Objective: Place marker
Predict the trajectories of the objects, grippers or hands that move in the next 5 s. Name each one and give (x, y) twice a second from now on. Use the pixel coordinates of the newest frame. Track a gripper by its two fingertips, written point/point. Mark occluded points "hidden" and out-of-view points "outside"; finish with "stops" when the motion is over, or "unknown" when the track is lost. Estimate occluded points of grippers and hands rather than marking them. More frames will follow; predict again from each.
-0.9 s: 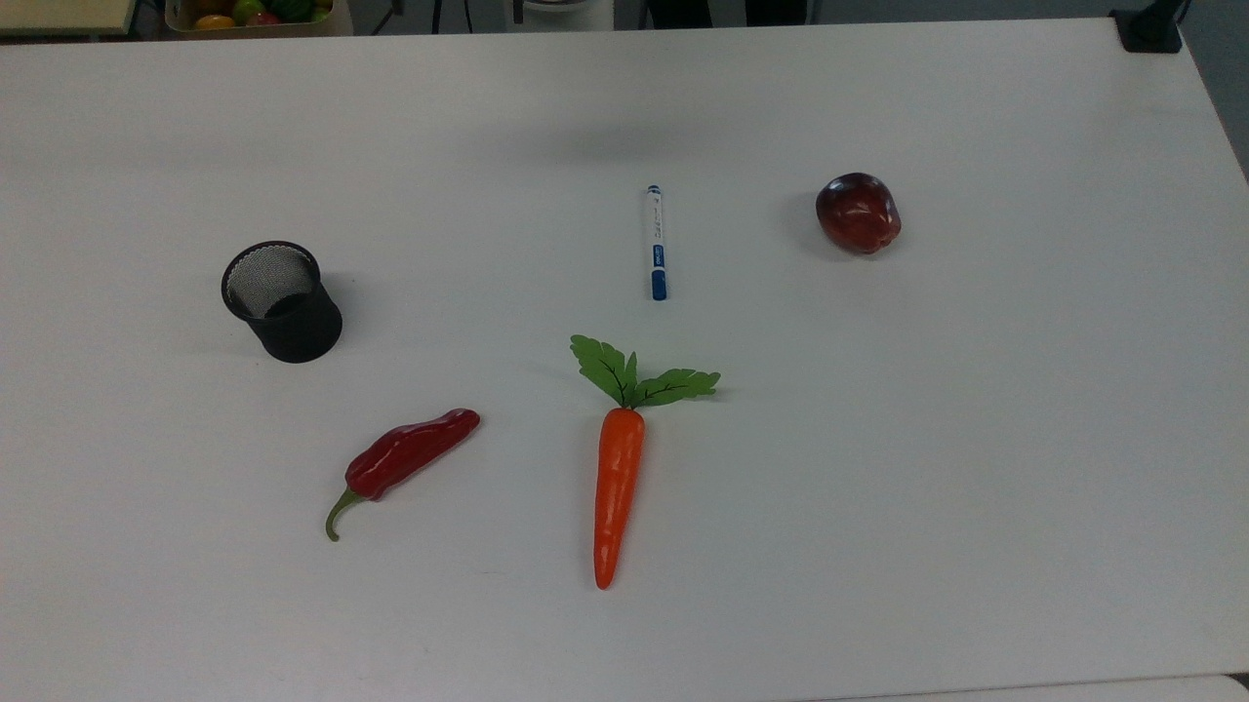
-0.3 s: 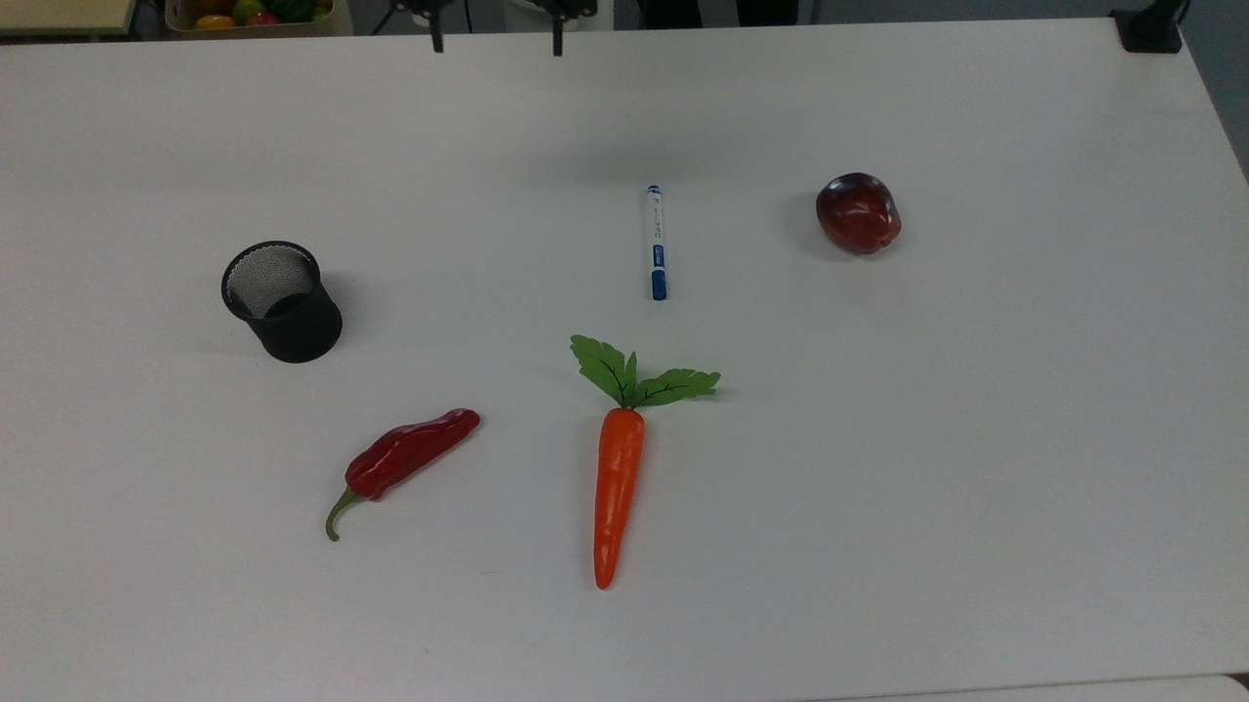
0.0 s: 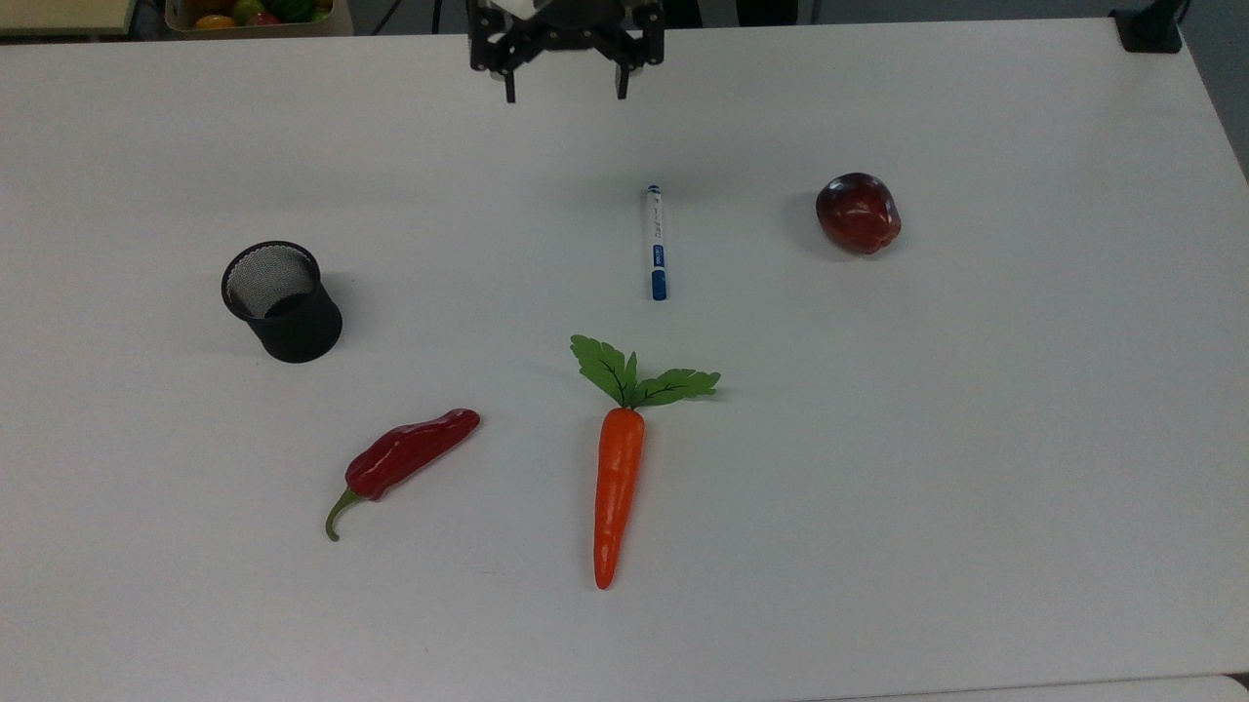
white marker with blue cap: (656, 242) (656, 242) (656, 242) (657, 242) (663, 242) (669, 232) (641, 177) (490, 176) (298, 218) (217, 281) (240, 304)
gripper: (518, 98)/(618, 95) (583, 175)/(672, 169) (617, 240)/(693, 237) (644, 272)/(686, 271) (661, 274)/(676, 274) (663, 268)/(677, 268) (654, 194)/(670, 195) (480, 189)/(498, 193) (257, 234)/(274, 241) (163, 303)/(180, 310) (209, 324)/(225, 330)

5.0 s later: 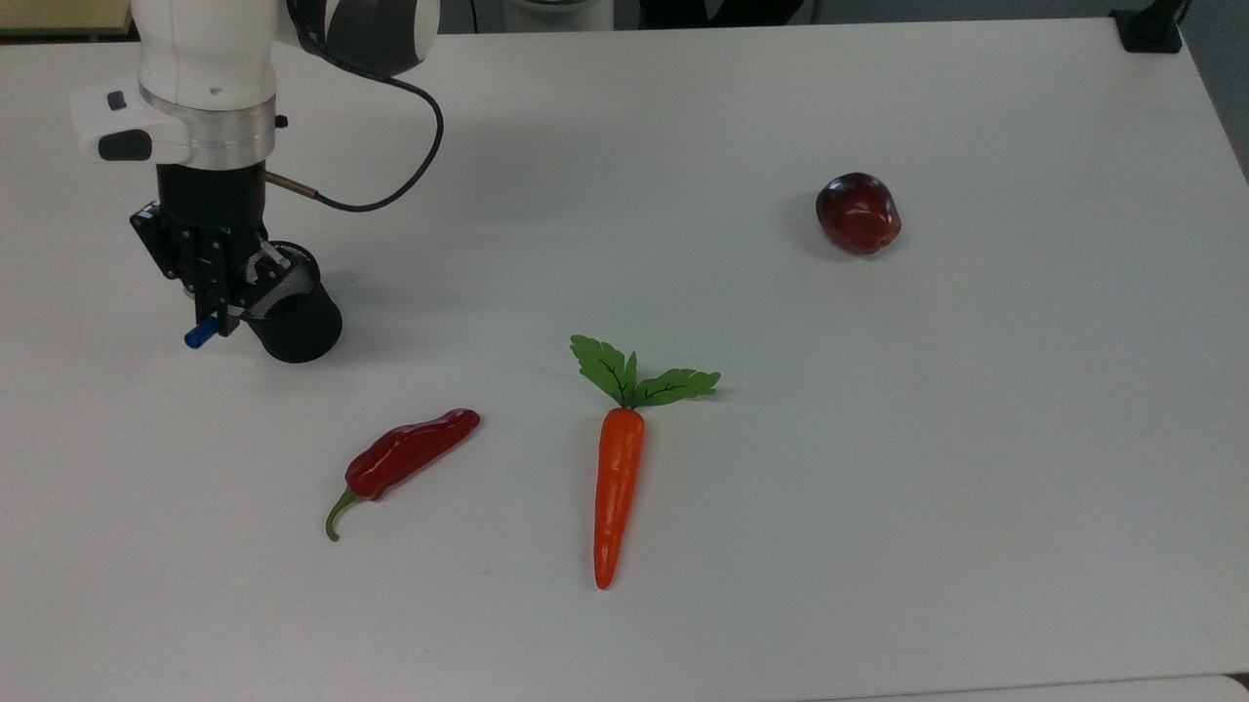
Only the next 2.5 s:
white marker with blue cap: (240, 304) (256, 308) (272, 304) stops
gripper: (209, 324)/(225, 330) (223, 325)/(242, 333) (200, 310)/(265, 335) (255, 292)/(354, 321) (384, 159)/(491, 176) (437, 32)/(545, 44)

